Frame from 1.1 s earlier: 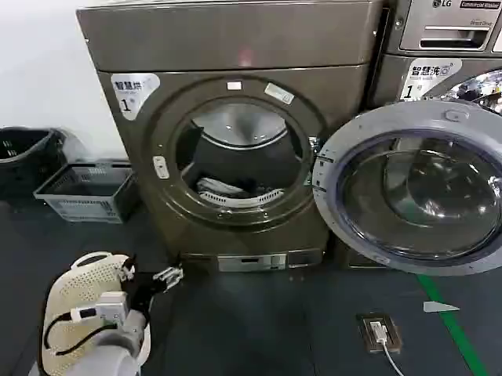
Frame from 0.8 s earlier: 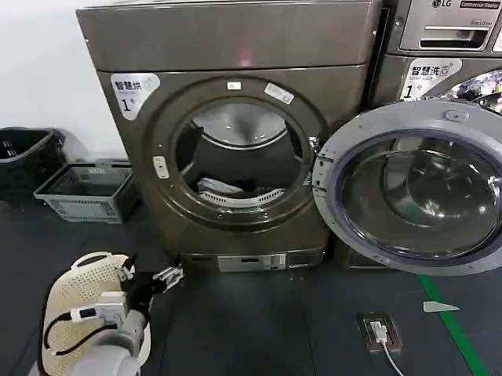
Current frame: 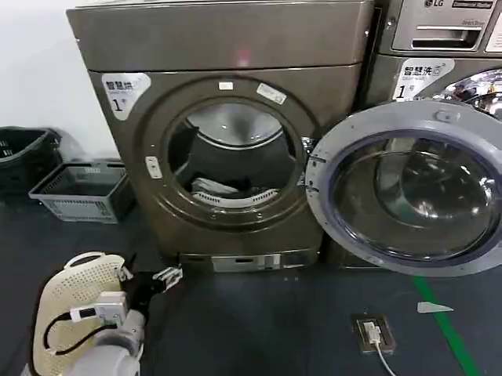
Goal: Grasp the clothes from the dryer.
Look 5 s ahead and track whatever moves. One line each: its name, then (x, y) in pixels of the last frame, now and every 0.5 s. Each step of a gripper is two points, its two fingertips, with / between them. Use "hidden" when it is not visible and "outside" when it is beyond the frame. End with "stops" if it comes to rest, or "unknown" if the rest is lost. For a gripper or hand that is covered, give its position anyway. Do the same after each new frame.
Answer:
gray garment: (224, 190) (210, 190) (196, 192) (191, 192) (190, 194) (190, 204) (189, 212) (188, 223) (187, 232) (187, 243) (187, 256)

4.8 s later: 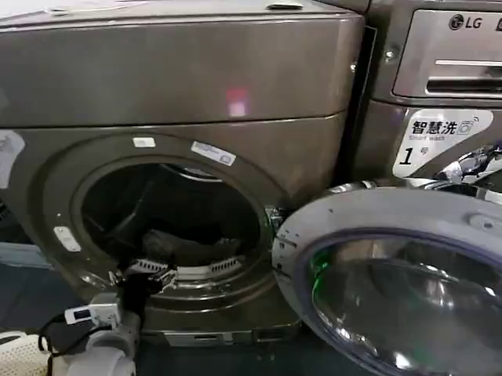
gray garment: (187, 251) (187, 262) (187, 273) (187, 279) (187, 279) (187, 279) (189, 280) (193, 279) (198, 277) (202, 276) (208, 266)
robot's left gripper: (140, 256)/(173, 255) (138, 256)/(171, 255) (141, 242)/(172, 244) (160, 229)/(180, 247) (186, 235)/(185, 261) (190, 250)/(184, 276) (195, 260)/(188, 286) (196, 279)/(196, 281) (201, 279)/(201, 279) (204, 277)/(204, 277) (224, 228)/(224, 228)

